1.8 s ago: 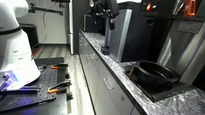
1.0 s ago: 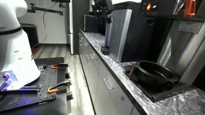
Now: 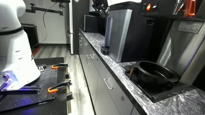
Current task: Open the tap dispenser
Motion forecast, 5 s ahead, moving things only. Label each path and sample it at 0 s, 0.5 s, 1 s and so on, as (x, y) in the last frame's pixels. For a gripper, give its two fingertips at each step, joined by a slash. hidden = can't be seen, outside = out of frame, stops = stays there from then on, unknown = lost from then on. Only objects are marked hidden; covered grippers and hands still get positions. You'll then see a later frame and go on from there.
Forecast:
gripper: (108, 16)/(104, 17) (108, 16)/(108, 16) (108, 16)/(108, 16) (106, 13)/(106, 13) (105, 9)/(105, 9) (106, 6)/(106, 6) (106, 6)/(106, 6) (108, 6)/(108, 6) (110, 7)/(110, 7) (111, 7)/(111, 7) (112, 7)/(112, 7)

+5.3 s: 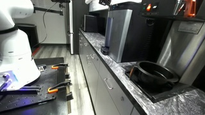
gripper: (112, 7)/(112, 7) (112, 7)/(112, 7) (112, 7)/(112, 7) (112, 7)/(112, 7) (112, 7)/(112, 7) (112, 7)/(112, 7) (112, 7)/(112, 7) (112, 6)/(112, 6) (106, 4)/(105, 4) stops

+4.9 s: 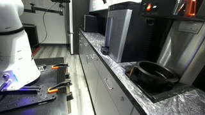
gripper: (106, 3)/(106, 3) (106, 5)/(106, 5) (106, 5)/(106, 5) (108, 6)/(108, 6) (110, 6)/(110, 6) (111, 8)/(111, 8) (112, 8)/(112, 8) (111, 8)/(111, 8) (111, 8)/(111, 8) (109, 9)/(109, 9) (101, 8)/(101, 8)

